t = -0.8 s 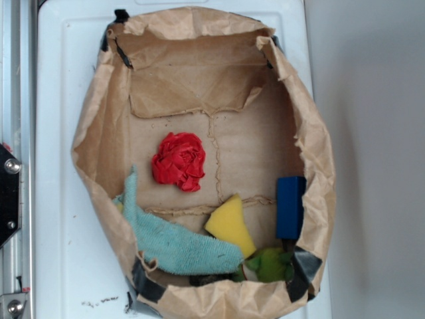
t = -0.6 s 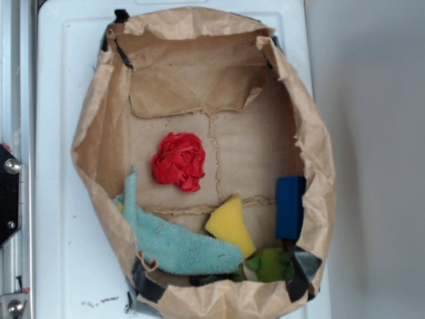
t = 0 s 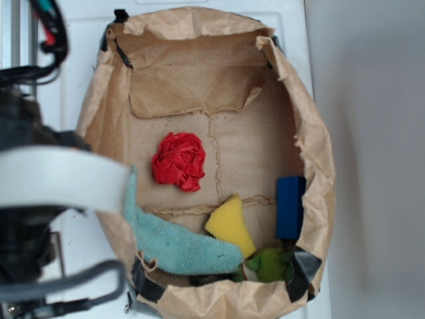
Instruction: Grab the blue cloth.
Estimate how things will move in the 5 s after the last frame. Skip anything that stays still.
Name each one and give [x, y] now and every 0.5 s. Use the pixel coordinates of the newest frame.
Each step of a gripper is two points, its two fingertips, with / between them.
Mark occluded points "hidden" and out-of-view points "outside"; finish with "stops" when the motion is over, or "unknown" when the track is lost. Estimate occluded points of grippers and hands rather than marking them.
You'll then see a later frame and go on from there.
black robot gripper: outside [158, 173]/[232, 173] [174, 180]/[242, 180] [179, 190]/[244, 189] [178, 193]/[243, 191] [168, 200]/[229, 199] [172, 207]/[229, 207] [175, 216]/[229, 217] [169, 234]/[222, 236] [185, 233]/[206, 234] [190, 227]/[202, 227]

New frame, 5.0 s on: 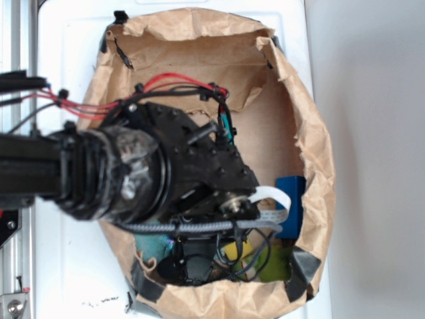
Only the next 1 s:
light blue cloth: [175, 233] [176, 205] [178, 177]
yellow sponge: [228, 231] [233, 213] [237, 195]
black robot gripper: [190, 227]/[202, 227] [193, 194]/[206, 193] [197, 162]/[210, 159]

